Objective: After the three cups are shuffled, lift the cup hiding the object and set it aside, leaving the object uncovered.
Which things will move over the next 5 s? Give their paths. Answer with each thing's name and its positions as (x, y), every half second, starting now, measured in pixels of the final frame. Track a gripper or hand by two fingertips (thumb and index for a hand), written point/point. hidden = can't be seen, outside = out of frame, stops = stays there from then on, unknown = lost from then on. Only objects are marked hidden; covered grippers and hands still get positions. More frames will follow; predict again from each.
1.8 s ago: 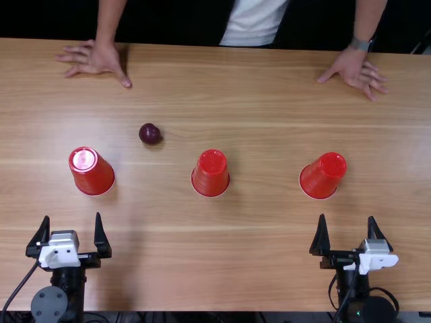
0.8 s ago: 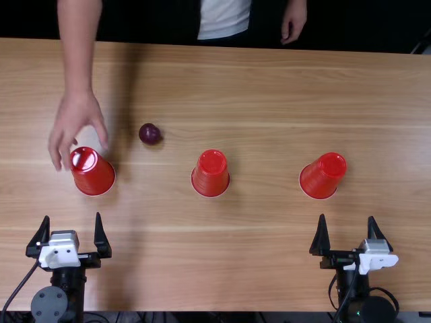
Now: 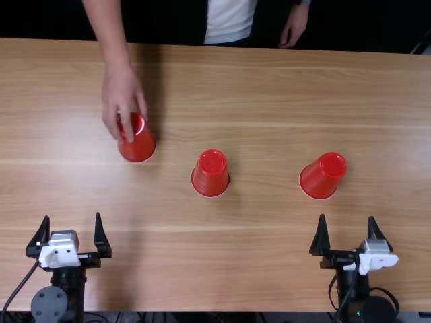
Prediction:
red plastic cup: (135, 137) (109, 159) (123, 187) (183, 195) (209, 180) (209, 180) (209, 180) (252, 179) (294, 178) (322, 177) (322, 177)
red plastic cup: (210, 174) (210, 174) (189, 161) (137, 155) (107, 170) stops
red plastic cup: (323, 176) (323, 176) (323, 176) (323, 176) (323, 176) (323, 176) (323, 176) (281, 176) (239, 177) (211, 177) (211, 177)
hand on the left: (146, 121)/(131, 141) (119, 124)/(108, 149) (129, 139)/(126, 170) (186, 151)/(190, 177) (214, 143)/(222, 159) (165, 82)/(171, 89) (211, 143)/(216, 166) (257, 143)/(262, 163) (302, 143)/(308, 161) (332, 124)/(341, 139) (125, 22)/(121, 25)
hand on the right: (282, 43)/(279, 47) (244, 92)/(241, 111) (195, 120)/(193, 141) (139, 120)/(131, 137) (88, 128)/(94, 143) (244, 78)/(243, 97) (310, 130)/(327, 161) (273, 132)/(282, 160) (235, 135)/(236, 159) (216, 121)/(207, 144) (300, 30)/(304, 32)

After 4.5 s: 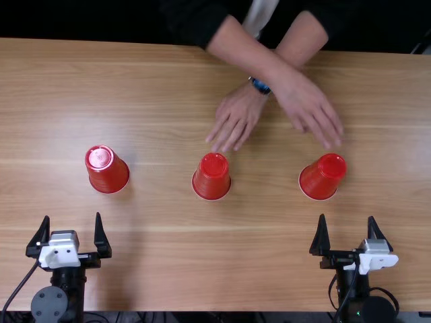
hand on the left: (332, 120)/(342, 135) (125, 22)/(120, 25) (122, 24)/(117, 24) (122, 26)/(116, 23) (132, 24)/(127, 22) (136, 26)/(130, 24) (134, 27)/(128, 25) (134, 31)/(128, 28) stops
hand on the right: (217, 118)/(207, 141) (299, 30)/(303, 33) (286, 33)/(287, 37) (277, 37)/(276, 42) (284, 40)/(282, 45) stops
robot's left gripper: (50, 216)/(98, 213) (50, 216)/(98, 213) (35, 211)/(89, 208) (24, 210)/(81, 207) (22, 204)/(81, 203) (29, 205)/(85, 203) (31, 203)/(87, 201) stops
robot's right gripper: (323, 214)/(370, 215) (323, 214)/(370, 215) (349, 212)/(404, 216) (353, 201)/(410, 203) (348, 197)/(402, 199) (338, 201)/(388, 201) (332, 163)/(379, 162) (323, 156)/(367, 155) (316, 161)/(358, 161) (310, 168)/(349, 167) (316, 167)/(341, 167)

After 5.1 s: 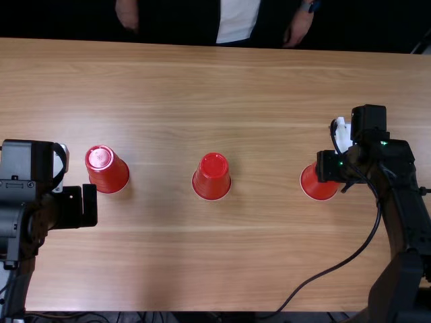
red plastic cup: (323, 177) (336, 161) (353, 153) (359, 178) (365, 203) (370, 223) stops
robot's left gripper: (32, 202)/(88, 199) (35, 208)/(89, 205) (35, 208)/(90, 205) (36, 208)/(90, 205) (39, 207)/(93, 205) (38, 207)/(93, 205) (37, 208)/(92, 206) (38, 218)/(92, 215) (39, 235)/(92, 231) (45, 252)/(95, 247) (47, 249)/(96, 245)
robot's right gripper: (317, 167)/(341, 167) (329, 153)/(355, 152) (348, 148)/(376, 149) (379, 185)/(405, 192) (369, 208)/(394, 216) (362, 208)/(397, 219) (357, 155)/(403, 159) (301, 158)/(346, 152) (295, 194)/(340, 188) (301, 220)/(347, 214) (321, 234)/(368, 235)

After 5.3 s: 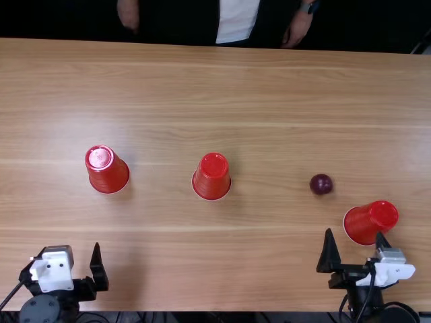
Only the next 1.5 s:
robot's left gripper: (49, 247)/(97, 243) (54, 213)/(102, 212) (62, 214)/(108, 213) (62, 214)/(108, 213)
robot's right gripper: (329, 228)/(377, 230) (338, 213)/(388, 214) (324, 213)/(370, 215) (324, 213)/(369, 215)

